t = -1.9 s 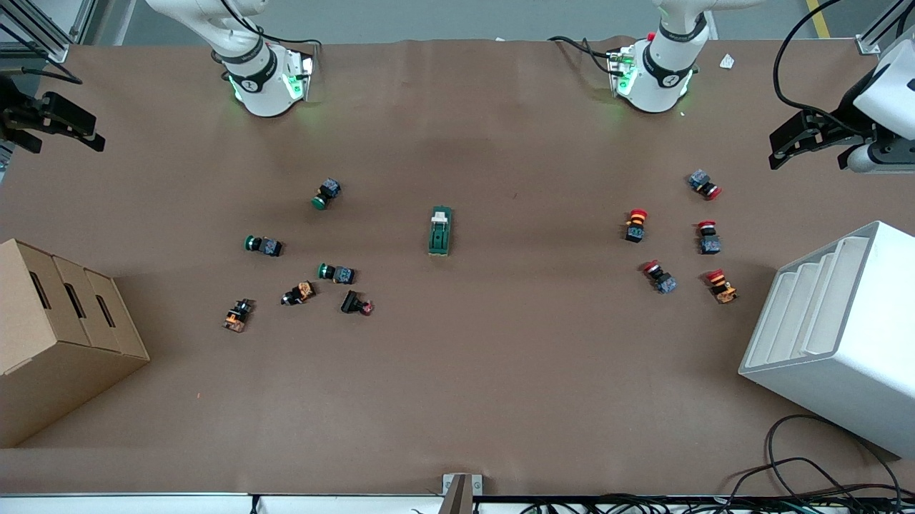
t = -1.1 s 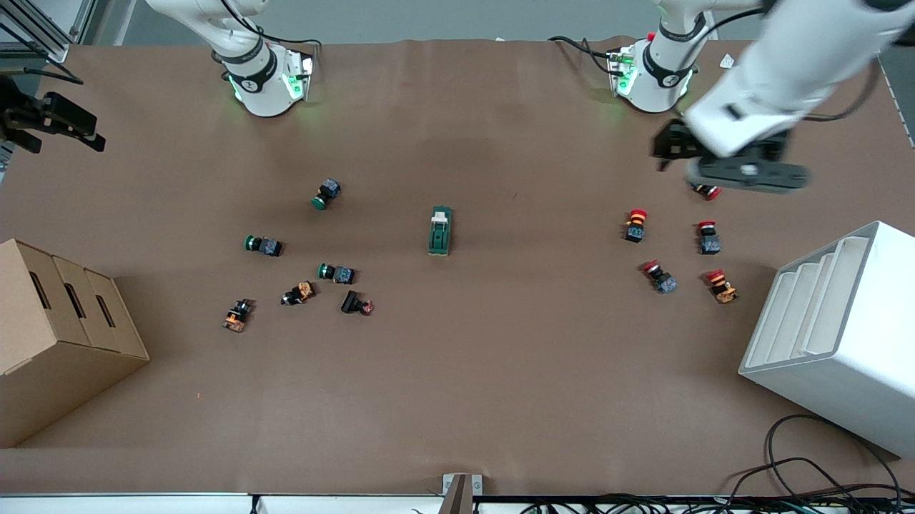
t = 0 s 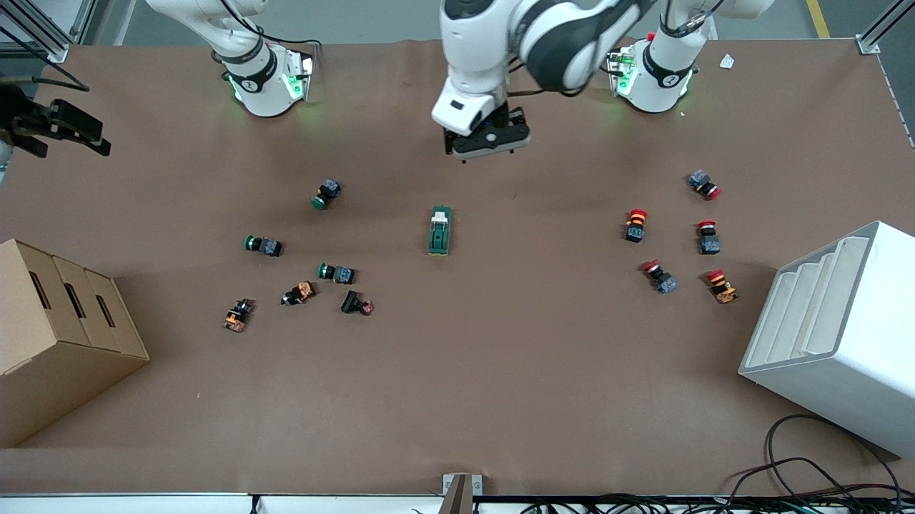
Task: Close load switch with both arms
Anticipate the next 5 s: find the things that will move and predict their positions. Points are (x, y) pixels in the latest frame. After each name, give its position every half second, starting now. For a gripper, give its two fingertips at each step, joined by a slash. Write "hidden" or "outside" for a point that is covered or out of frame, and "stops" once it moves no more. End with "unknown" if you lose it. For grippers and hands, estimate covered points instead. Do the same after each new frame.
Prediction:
robot's left gripper: (465, 160)/(509, 150) (443, 177)/(480, 162) (433, 194)/(467, 182) (429, 204)/(464, 199) (426, 216)/(461, 215) stops
robot's right gripper: (48, 152)/(107, 150) (54, 163)/(112, 161) (86, 184)/(140, 183) (195, 187)/(242, 200) (322, 204)/(358, 226) (386, 228)/(417, 251) (418, 221)/(447, 242) (426, 212)/(455, 232) (439, 208)/(466, 228) stops

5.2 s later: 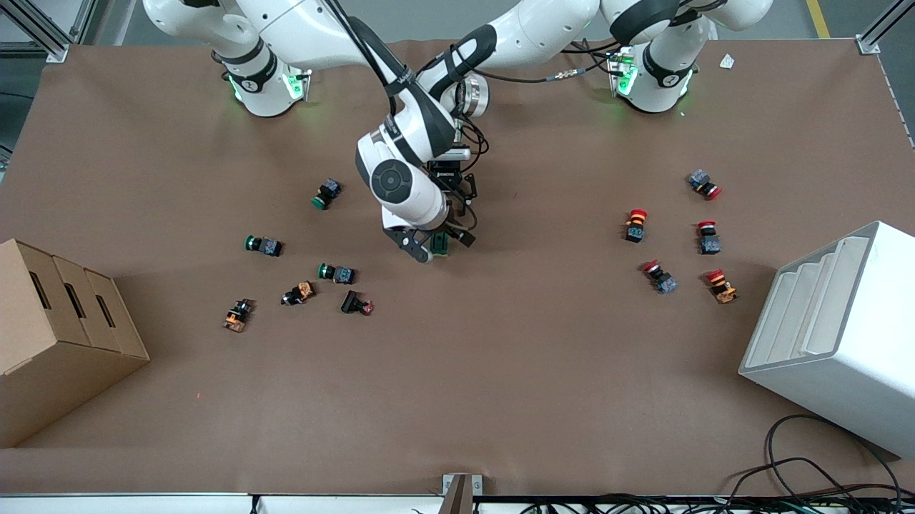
robot's left gripper: (428, 216)/(463, 216) (428, 216)/(463, 216) (428, 216)/(463, 216) (428, 216)/(463, 216) (428, 217)/(463, 217) (421, 222)/(456, 216) (417, 217)/(454, 207) (459, 239)/(503, 223) (568, 255)/(622, 240) (666, 249)/(730, 245) (751, 211)/(817, 212)
robot's right gripper: (439, 218)/(467, 240) (444, 235)/(471, 257) (439, 243)/(466, 264) (434, 252)/(461, 273) (368, 268)/(401, 285) (200, 273)/(245, 277) (79, 247)/(131, 246) (25, 230)/(82, 230) (43, 215)/(100, 213) (28, 190)/(88, 187) (24, 175)/(84, 172)

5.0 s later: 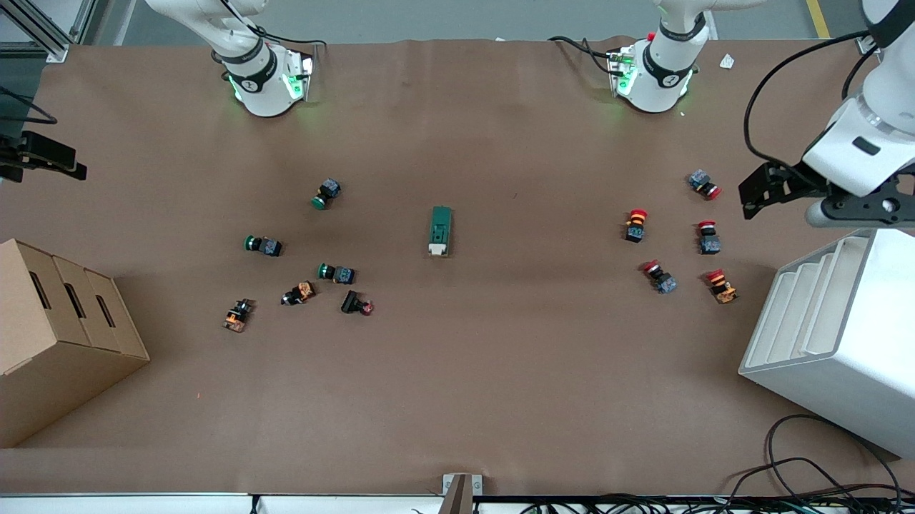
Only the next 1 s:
robot's left gripper: (749, 214)/(816, 215) (758, 177)/(821, 178) (762, 166)/(823, 166)
robot's right gripper: (24, 175)/(83, 173) (28, 153)/(88, 150) (41, 148)/(99, 144)

